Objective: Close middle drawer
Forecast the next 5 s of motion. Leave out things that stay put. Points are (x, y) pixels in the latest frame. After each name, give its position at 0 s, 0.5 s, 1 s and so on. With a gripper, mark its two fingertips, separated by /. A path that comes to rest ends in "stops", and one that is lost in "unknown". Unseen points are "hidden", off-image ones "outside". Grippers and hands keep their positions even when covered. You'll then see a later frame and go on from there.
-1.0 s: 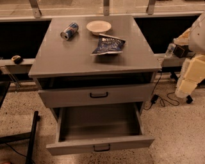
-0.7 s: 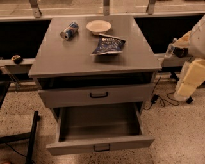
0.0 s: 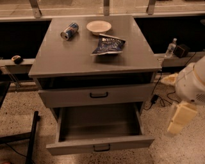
robot gripper: (161, 81)/(169, 135) (154, 89)/(162, 141) (137, 110)/(140, 153) (131, 119)/(134, 161) (127, 123)/(129, 163) (124, 126)/(126, 163) (122, 127)/(124, 163) (122, 138)/(122, 162) (123, 153)/(123, 155) (120, 152)/(120, 154) (115, 150)/(115, 152)

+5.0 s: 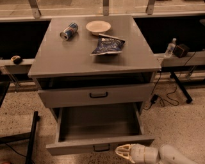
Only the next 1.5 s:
gray drawer with black handle: (100, 130) (100, 128) (100, 124) (99, 118)
robot gripper: (115, 150)/(115, 152) (110, 148)/(110, 149) (108, 142)/(108, 143) (109, 130)/(109, 132)

